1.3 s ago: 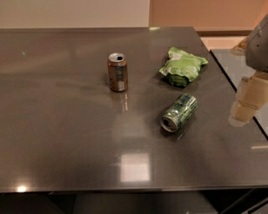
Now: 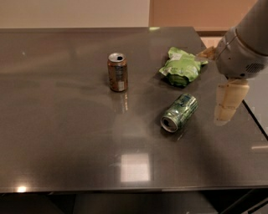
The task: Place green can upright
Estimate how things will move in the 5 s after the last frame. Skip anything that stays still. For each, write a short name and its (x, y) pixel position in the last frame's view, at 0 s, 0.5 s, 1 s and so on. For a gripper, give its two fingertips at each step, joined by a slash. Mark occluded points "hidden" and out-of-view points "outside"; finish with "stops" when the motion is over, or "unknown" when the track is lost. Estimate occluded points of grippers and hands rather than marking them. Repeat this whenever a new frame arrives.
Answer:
green soda can: (179, 113) (179, 113) (179, 113) (179, 113) (179, 113) (178, 110) (175, 101) (172, 91) (169, 86) (171, 88) (174, 91)
robot gripper: (195, 58)/(218, 124) (173, 66)/(209, 125) (154, 78)/(202, 128) (148, 88)/(200, 131) (153, 103)/(188, 129) (158, 105)/(184, 125) (158, 96)/(178, 117) (155, 81)/(171, 106) (157, 71)/(164, 99) (164, 70)/(165, 98) (173, 73)/(167, 99)

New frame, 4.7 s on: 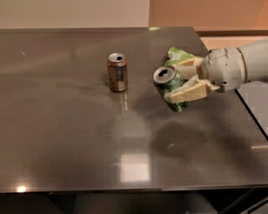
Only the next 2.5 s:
green soda can: (171, 88) (175, 93) (178, 99) (179, 103) (180, 105) (179, 107)
robot gripper: (167, 70)/(165, 97) (174, 75)/(168, 101) (178, 83)/(171, 106) (180, 88)/(172, 109) (183, 90)/(174, 110) (178, 83)/(175, 119)

